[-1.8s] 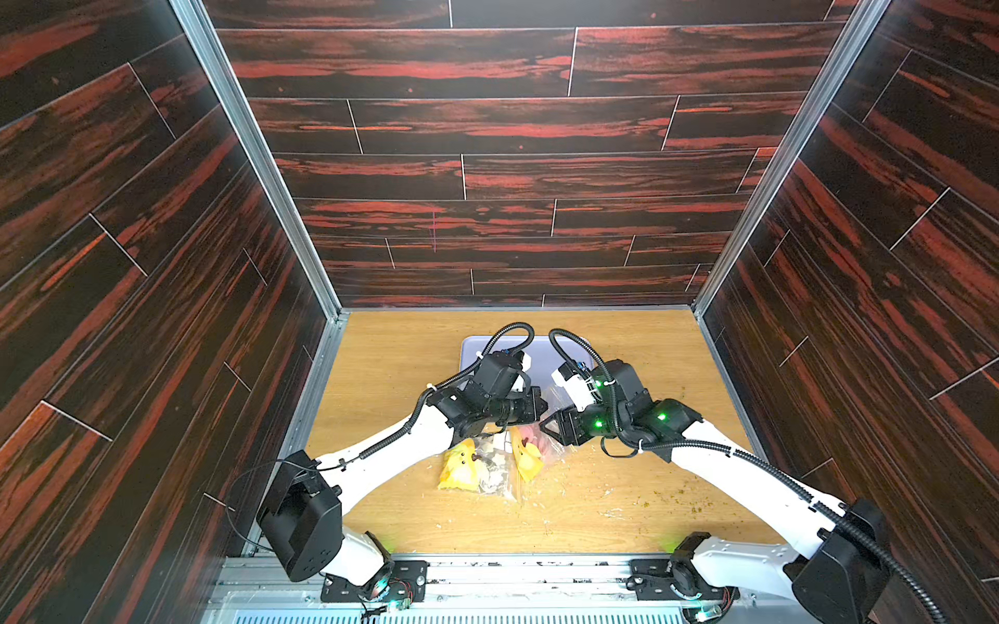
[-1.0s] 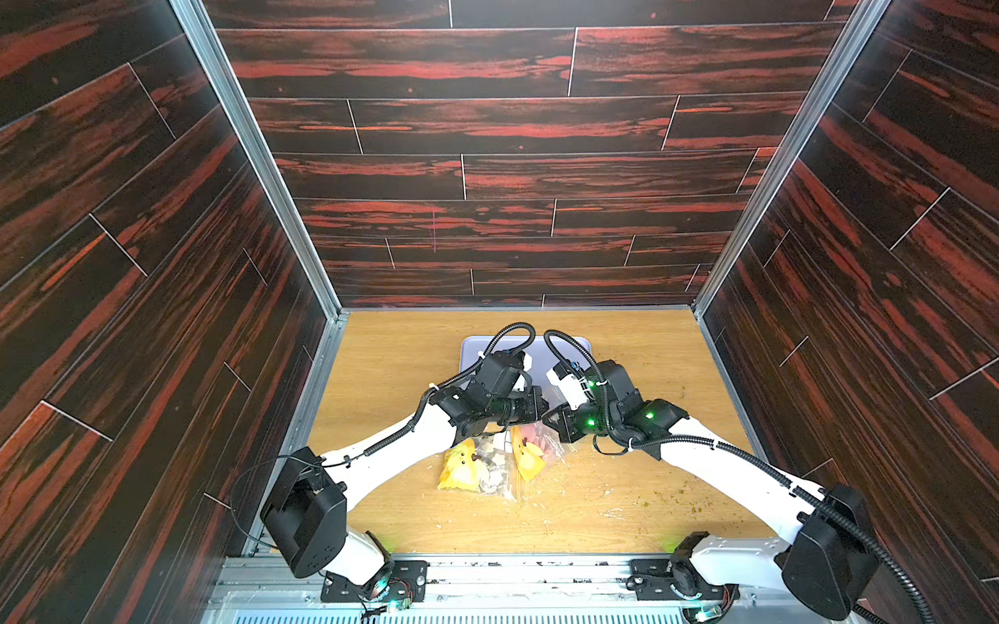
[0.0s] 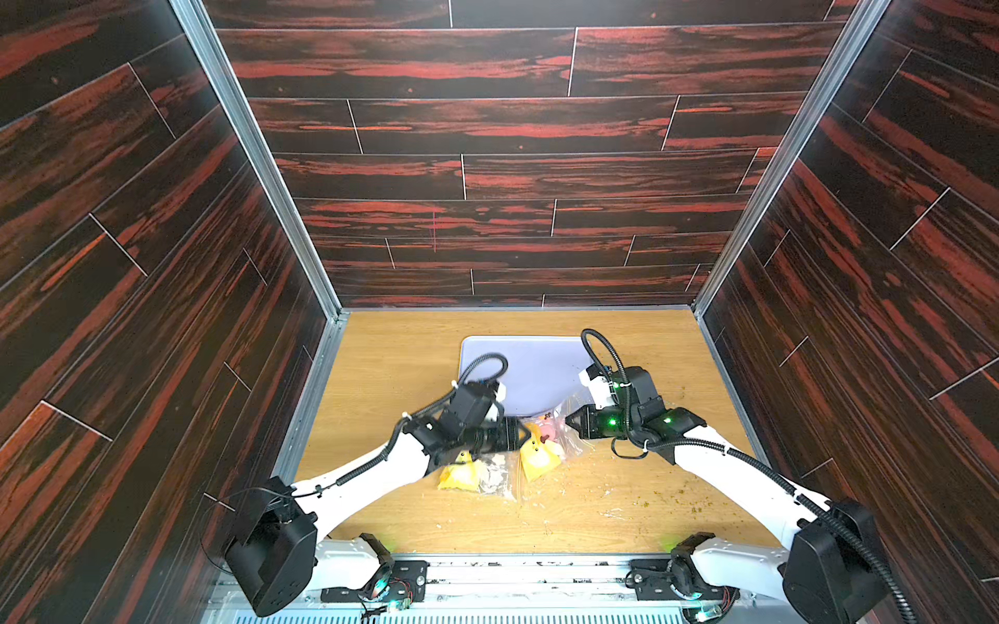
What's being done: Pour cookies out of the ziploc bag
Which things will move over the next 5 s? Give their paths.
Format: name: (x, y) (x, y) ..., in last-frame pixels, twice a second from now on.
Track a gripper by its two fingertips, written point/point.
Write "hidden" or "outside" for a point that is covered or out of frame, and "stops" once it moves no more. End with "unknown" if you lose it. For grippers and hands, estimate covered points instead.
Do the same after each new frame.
ziploc bag of pink cookies: (551, 440) (554, 437) (556, 437) (556, 437) (556, 437) (557, 437) (557, 437) (556, 434) (556, 420) (550, 398) (541, 379)
robot's left gripper: (511, 439)/(530, 437) (526, 465)/(543, 465) (530, 483)/(547, 484) (518, 485)/(536, 486) (523, 481)/(538, 482) (528, 479)/(537, 480) (532, 478)/(533, 478) (527, 464)/(528, 464) (520, 442)/(521, 442) (511, 403)/(512, 403) (504, 381)/(505, 381)
robot's right gripper: (567, 418)/(567, 418) (568, 423)/(568, 423) (570, 423)/(570, 423) (570, 423)/(570, 423) (570, 423)/(570, 423) (571, 423)/(571, 423) (571, 422)/(571, 422) (571, 410)/(571, 410) (569, 390)/(569, 390) (565, 365)/(565, 365) (562, 354)/(562, 354)

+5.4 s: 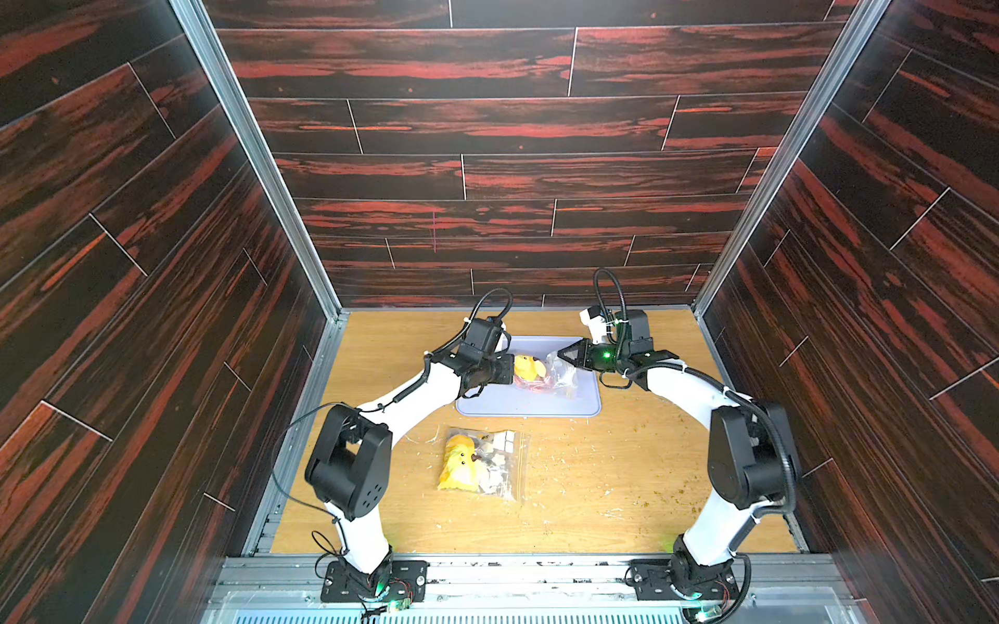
robot's left gripper: (507, 368)/(507, 368) (507, 353)/(508, 354) (508, 349)/(509, 349) (509, 345)/(510, 346) (513, 340)/(514, 341) (520, 338)/(521, 338) (528, 333)/(529, 333) (527, 331)/(528, 331) (525, 329)/(526, 329) stops

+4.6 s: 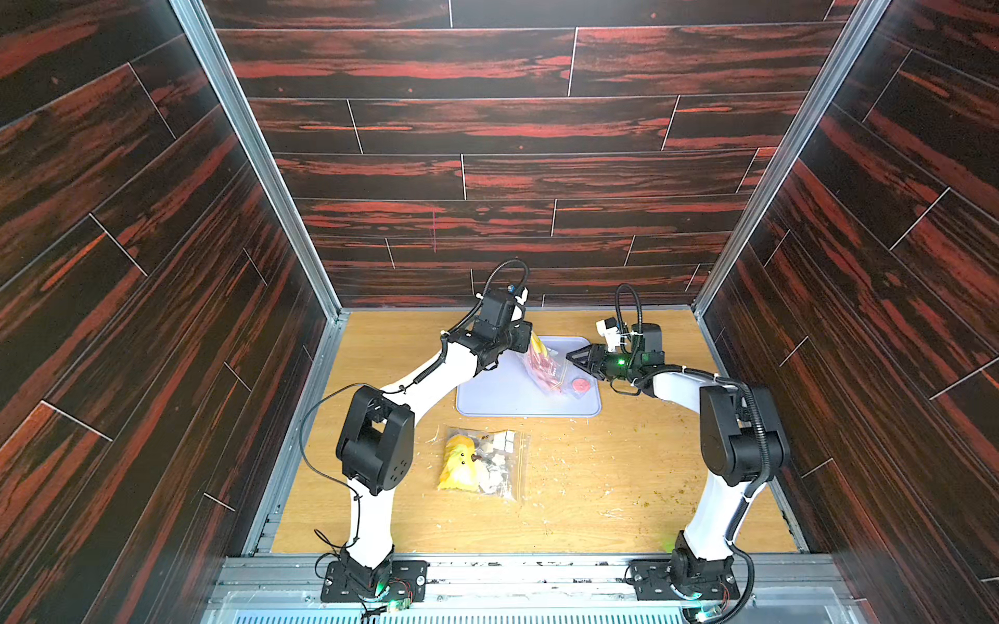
robot's left gripper: (523, 326)/(523, 327) (519, 324)/(520, 324) (516, 325)/(516, 325) (516, 325)/(517, 325) (517, 326)/(518, 326) (520, 327)/(521, 327) (521, 327)/(522, 327) (525, 328)/(526, 329) (534, 319)/(535, 319) (539, 321)/(540, 321) (545, 320)/(546, 320)
robot's right gripper: (568, 354)/(575, 359) (567, 354)/(573, 359) (564, 356)/(570, 361) (559, 361)/(564, 369) (552, 365)/(557, 375) (549, 361)/(553, 371) (545, 355)/(547, 364) (546, 359)/(546, 361) (555, 356)/(555, 356) stops

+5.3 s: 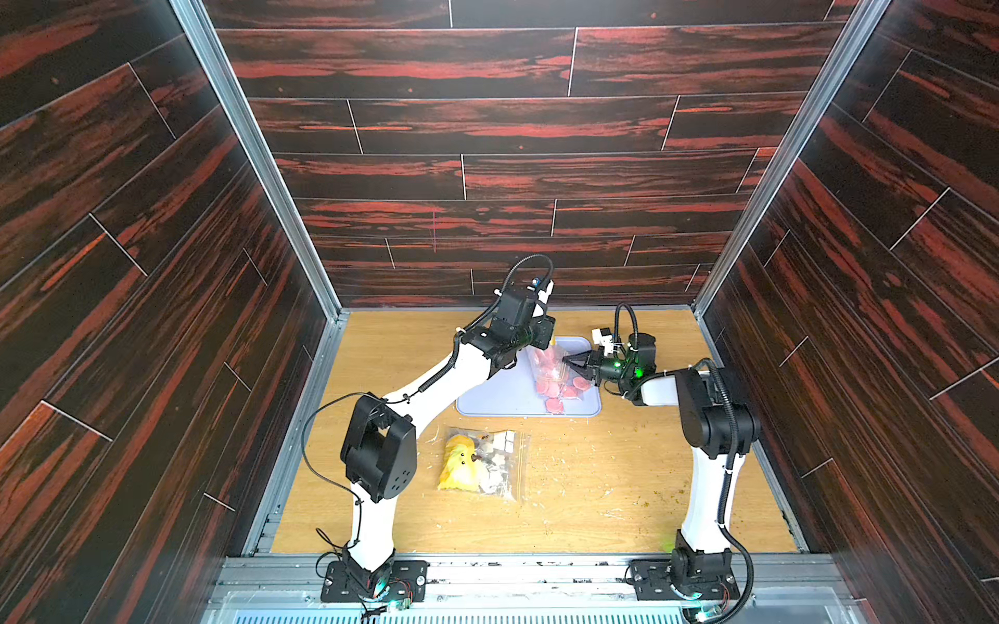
ziploc bag of pink cookies: (548, 362) (548, 361) (549, 359) (549, 356) (549, 352) (549, 349) (549, 345) (549, 340) stops
robot's left gripper: (546, 318)/(547, 318) (547, 316)/(548, 316) (547, 315)/(547, 316) (544, 315)/(545, 315) (543, 311)/(543, 311) (544, 313)/(545, 313) (557, 322)/(558, 323) (563, 329)/(564, 330) (567, 332)/(568, 333) (564, 331)/(565, 331) (556, 322)/(557, 323)

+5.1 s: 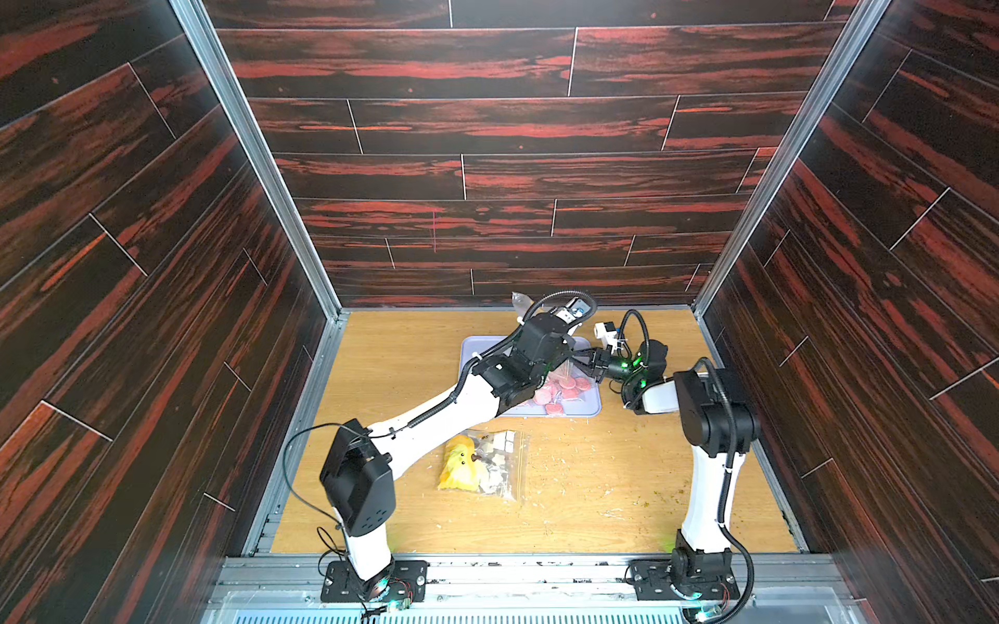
ziploc bag of pink cookies: (546, 332) (545, 329) (565, 340) (595, 359) (619, 378) (626, 393) stops
robot's left gripper: (553, 323)/(554, 324) (536, 320)/(547, 326) (515, 317)/(549, 335) (507, 331)/(543, 347) (487, 361)/(525, 373) (473, 383)/(511, 394) (473, 403)/(506, 414) (457, 416)/(491, 425) (433, 439)/(468, 443) (436, 449)/(470, 450) (442, 453)/(475, 452)
robot's right gripper: (567, 352)/(567, 353) (573, 345)/(573, 345) (586, 337)/(586, 337) (634, 342)/(634, 342) (647, 382)/(647, 382) (655, 398)/(666, 410) (656, 399)/(675, 418) (587, 423)/(606, 430) (539, 452)/(555, 459) (520, 458)/(537, 467) (504, 452)/(519, 462)

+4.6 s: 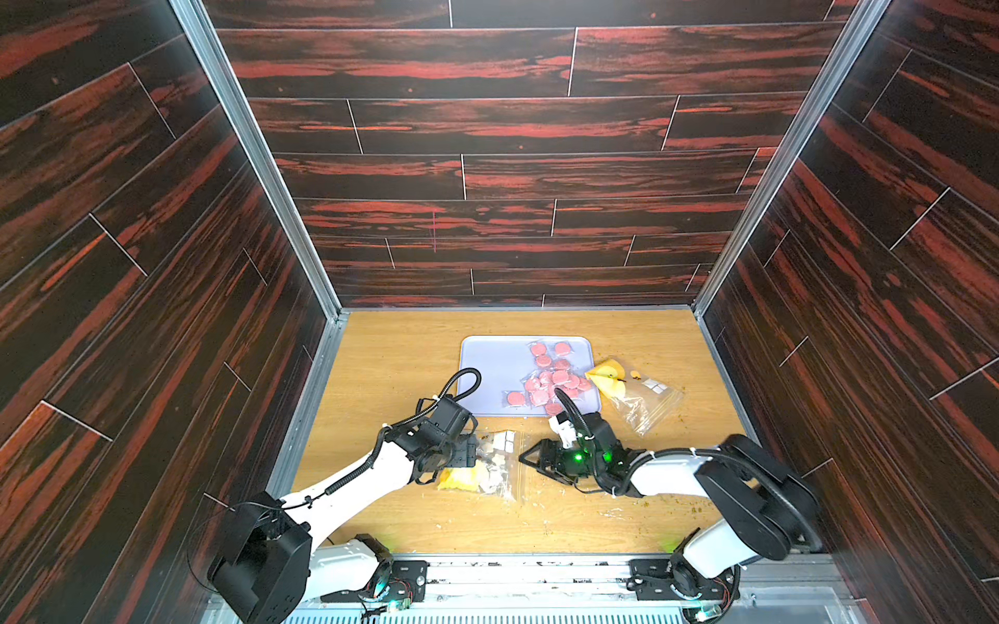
robot's left gripper: (437, 450)/(471, 450) (442, 453)/(475, 453) (445, 455)/(477, 454) (448, 456)/(478, 455) (454, 461)/(483, 454) (461, 466)/(489, 458) stops
robot's right gripper: (518, 457)/(534, 466) (503, 451)/(518, 462) (497, 448)/(508, 458) (503, 453)/(515, 463) (514, 483)/(530, 500) (522, 475)/(532, 500) (533, 457)/(535, 482) (540, 452)/(540, 471) (538, 450)/(539, 462) (537, 458)/(537, 460) (533, 442)/(533, 442)

